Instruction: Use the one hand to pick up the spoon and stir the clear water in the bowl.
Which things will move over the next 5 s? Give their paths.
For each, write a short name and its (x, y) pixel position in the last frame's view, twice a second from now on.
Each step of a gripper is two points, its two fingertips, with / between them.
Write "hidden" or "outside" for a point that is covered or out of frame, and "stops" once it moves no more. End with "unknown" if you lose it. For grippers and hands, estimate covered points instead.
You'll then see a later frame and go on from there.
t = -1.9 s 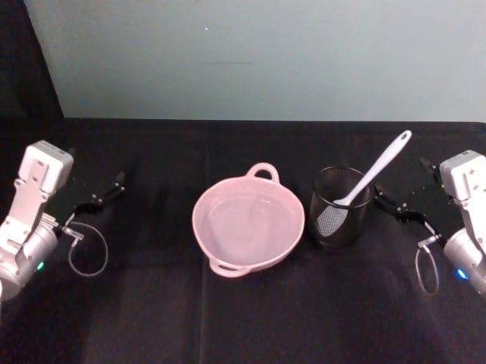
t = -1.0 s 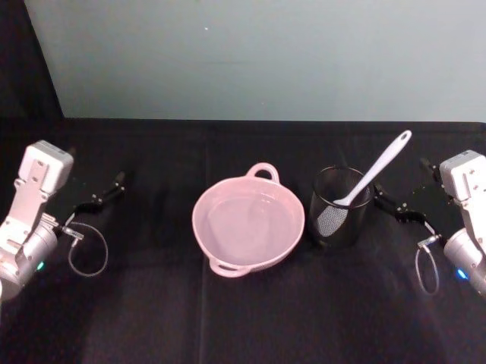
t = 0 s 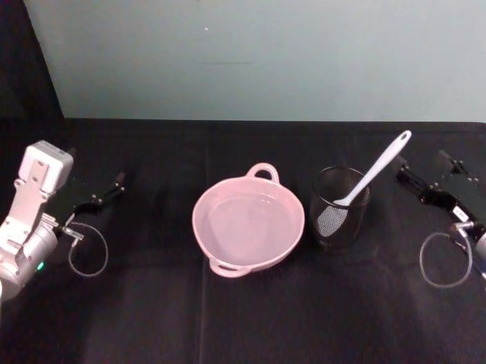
white silicone spoon: (362, 185) (362, 185) (362, 185) (362, 185) (363, 182) (364, 179) (365, 154) (360, 123) (360, 115) (355, 115) (330, 117)
robot's right gripper: (394, 161)/(435, 156) (398, 137)/(413, 151) (385, 132)/(399, 147) (384, 133)/(402, 141) (392, 134)/(400, 138) (396, 127)/(399, 128) (383, 95)/(388, 94) (370, 57)/(375, 55) (369, 54)/(374, 52) (370, 55)/(375, 52) (342, 55)/(347, 52)

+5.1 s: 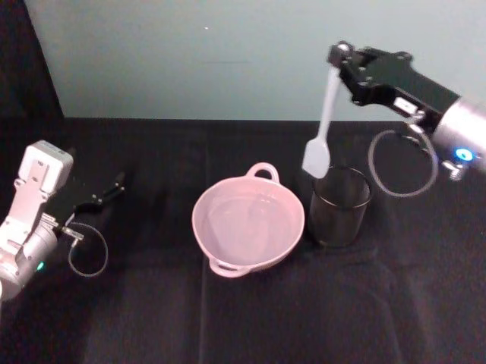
white silicone spoon: (325, 117) (259, 153) (239, 187) (225, 171) (253, 163) (261, 176) (238, 189) (236, 170) (243, 174) (250, 184) (230, 186)
robot's right gripper: (328, 55)/(333, 52) (253, 100)/(257, 97) (230, 137)/(234, 133) (217, 120)/(221, 116) (252, 109)/(256, 106) (256, 131)/(260, 128) (223, 142)/(227, 139) (223, 119)/(226, 116) (256, 107)/(260, 105) (253, 132)/(256, 129) (216, 139)/(219, 136)

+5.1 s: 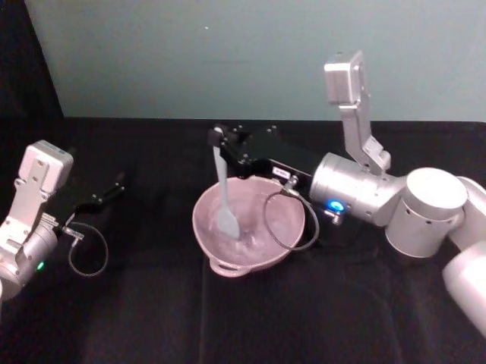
white silicone spoon: (222, 186) (231, 170) (261, 161) (260, 184) (229, 186) (232, 162) (257, 163) (250, 174) (230, 179) (235, 162) (259, 163)
robot's right gripper: (210, 136)/(213, 133) (222, 116)/(226, 113) (253, 110)/(257, 107) (249, 133)/(253, 129) (214, 136)/(218, 132) (220, 111)/(224, 108) (251, 110)/(255, 107) (249, 126)/(253, 123) (211, 129)/(215, 125) (223, 109)/(227, 106) (255, 111)/(259, 107)

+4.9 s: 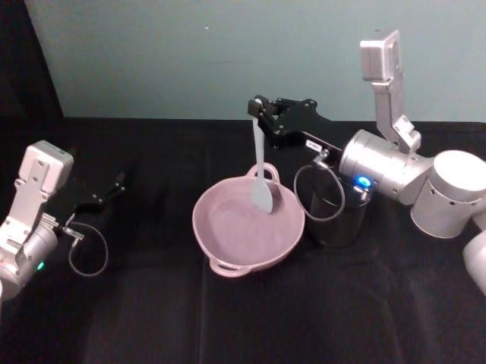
white silicone spoon: (260, 159) (258, 176) (227, 185) (224, 176) (254, 168) (267, 174) (243, 187) (220, 180) (252, 164) (286, 144) (320, 124)
robot's right gripper: (251, 108)/(254, 105) (251, 125)/(255, 122) (211, 138)/(215, 134) (208, 122)/(211, 119) (248, 113)/(251, 110) (259, 122)/(263, 119) (224, 141)/(228, 138) (194, 129)/(198, 125) (239, 112)/(243, 108) (263, 78)/(268, 75) (325, 29)/(330, 25)

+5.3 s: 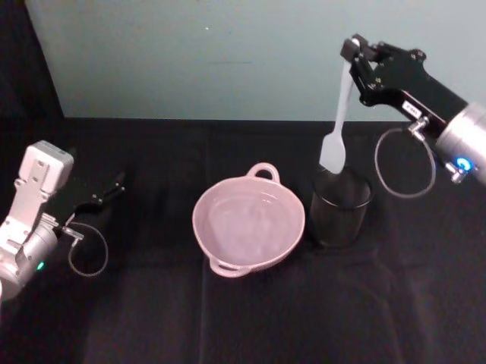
white silicone spoon: (341, 111) (344, 142) (346, 166) (347, 172) (348, 176) (348, 179) (352, 181) (359, 184) stops
robot's right gripper: (346, 50)/(351, 47) (356, 84)/(361, 82) (366, 107)/(370, 106) (372, 114)/(376, 114) (372, 119)/(376, 119) (373, 122)/(377, 122) (368, 120)/(385, 121) (376, 132)/(408, 134) (393, 155)/(427, 155) (410, 174)/(447, 170) (391, 165)/(432, 152)

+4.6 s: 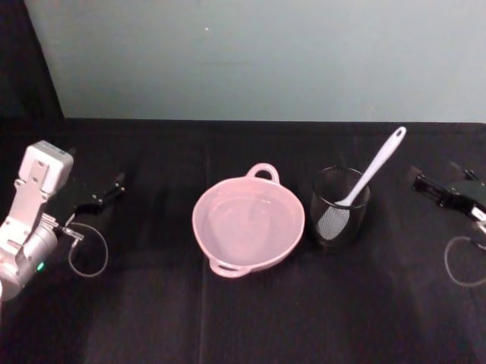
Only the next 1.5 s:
robot's right gripper: (409, 172)/(447, 166) (383, 171)/(423, 156) (375, 182)/(414, 165) (375, 182)/(414, 164)

